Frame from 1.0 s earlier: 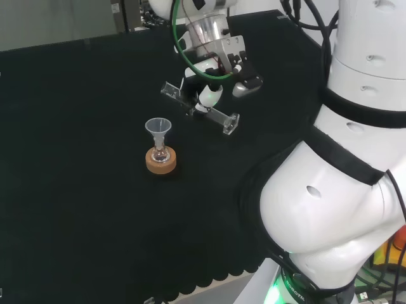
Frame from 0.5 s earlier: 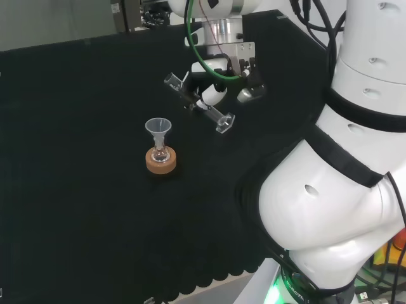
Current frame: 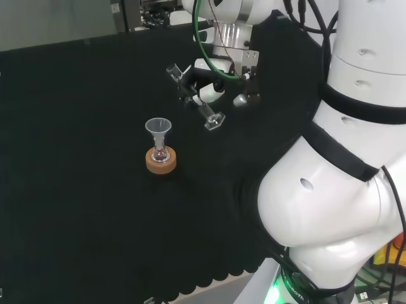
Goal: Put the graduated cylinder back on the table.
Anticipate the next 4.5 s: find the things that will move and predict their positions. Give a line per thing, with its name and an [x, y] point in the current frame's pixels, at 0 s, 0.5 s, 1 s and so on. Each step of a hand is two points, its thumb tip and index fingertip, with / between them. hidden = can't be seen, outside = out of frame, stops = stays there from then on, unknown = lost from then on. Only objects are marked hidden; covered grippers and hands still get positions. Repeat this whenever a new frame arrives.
clear graduated cylinder: [194, 96] [183, 89] [172, 88] [164, 91] [165, 93] [167, 94] stops
robot hand: [188, 102]/[181, 87] [177, 96]/[172, 81] [165, 94]/[162, 81] [157, 96]/[154, 84] [157, 99]/[155, 86] [159, 100]/[156, 88] [159, 101]/[154, 88] [159, 100]/[151, 82] [160, 98]/[152, 74] [167, 91]/[162, 63]

